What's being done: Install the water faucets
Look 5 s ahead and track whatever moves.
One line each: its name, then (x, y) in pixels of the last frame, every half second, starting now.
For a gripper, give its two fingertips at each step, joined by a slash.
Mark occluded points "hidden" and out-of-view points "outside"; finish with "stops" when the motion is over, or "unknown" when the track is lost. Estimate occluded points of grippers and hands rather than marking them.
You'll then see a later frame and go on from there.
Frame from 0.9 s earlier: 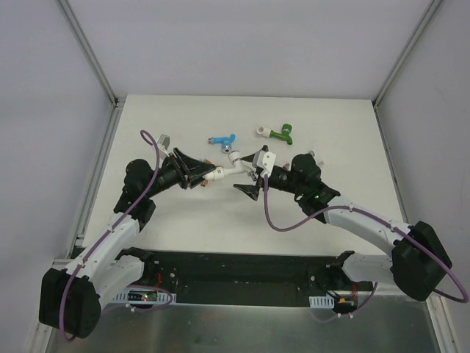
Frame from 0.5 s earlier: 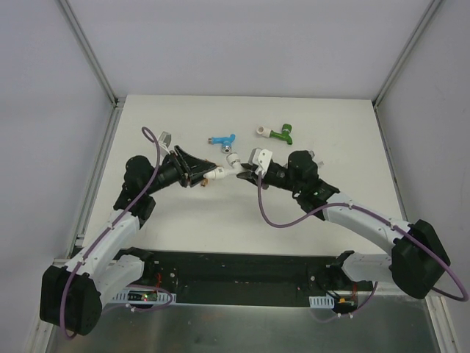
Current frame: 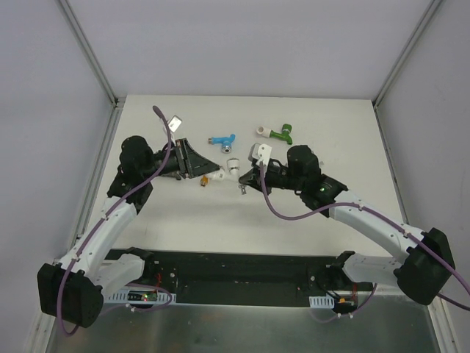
white faucet with elbow fitting: (228, 175) (228, 175) (232, 174) (236, 171) (236, 174) (235, 176) (227, 163) (230, 168) (231, 172) (231, 178) (234, 177)
robot's left gripper: (217, 164)/(219, 165) (217, 165)/(219, 166) (218, 165)/(222, 166) (222, 166)/(230, 166) (226, 170)/(230, 174) (228, 176)/(231, 184) (211, 159)/(215, 157) (218, 163)/(221, 160) (219, 169)/(222, 166) (222, 174)/(226, 173) (162, 163)/(183, 161)
robot's right gripper: (239, 180)/(240, 180) (236, 187)/(242, 172) (236, 185)/(239, 177) (240, 181)/(245, 173) (241, 189)/(245, 181) (243, 202)/(252, 190) (247, 198)/(261, 175) (235, 188)/(249, 164) (231, 178)/(240, 160) (234, 185)/(240, 171) (250, 187)/(250, 187)

